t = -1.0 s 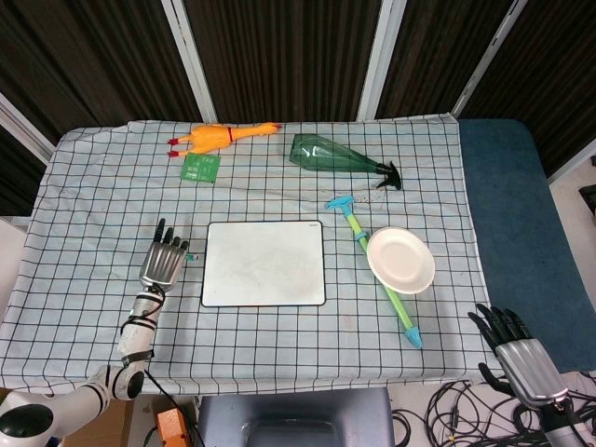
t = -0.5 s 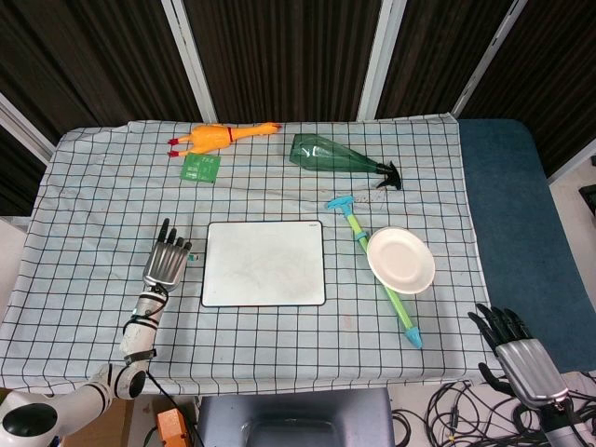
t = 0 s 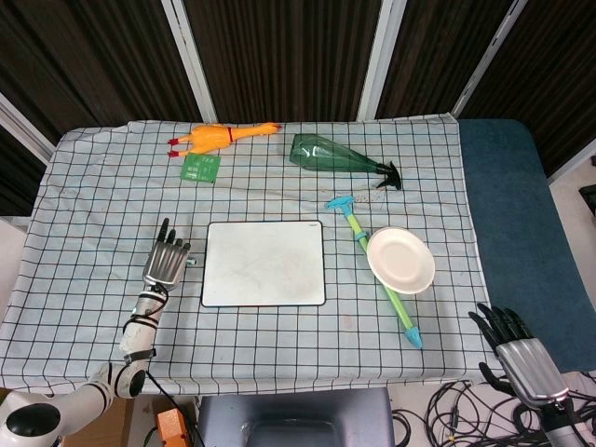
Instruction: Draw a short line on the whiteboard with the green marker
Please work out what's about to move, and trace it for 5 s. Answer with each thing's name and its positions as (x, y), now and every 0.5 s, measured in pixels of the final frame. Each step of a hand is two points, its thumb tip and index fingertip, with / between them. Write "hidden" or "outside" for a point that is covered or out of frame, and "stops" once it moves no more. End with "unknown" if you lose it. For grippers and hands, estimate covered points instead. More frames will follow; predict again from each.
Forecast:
green marker: (175, 260) (176, 259) (183, 253) (198, 256) (237, 263) (257, 255) (264, 258) (260, 261) (256, 262) (249, 263) (241, 262)
left robot hand: (182, 264)/(187, 246) (182, 263)/(187, 245) (190, 256)/(190, 243) (205, 253)/(200, 240) (236, 265)/(231, 249) (258, 256)/(254, 245) (266, 259)/(262, 249) (263, 262)/(258, 251) (259, 263)/(255, 252) (253, 264)/(249, 253) (246, 263)/(242, 252)

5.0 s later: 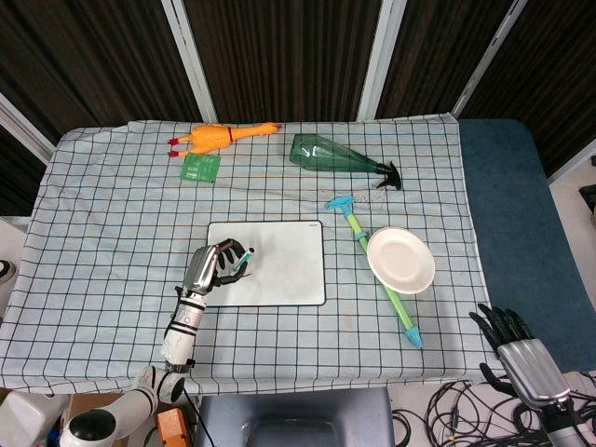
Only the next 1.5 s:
green marker: (241, 262) (237, 260) (215, 260) (166, 263)
left robot hand: (246, 263)/(242, 252) (240, 260)/(237, 250) (223, 262)/(222, 251) (174, 266)/(172, 255)

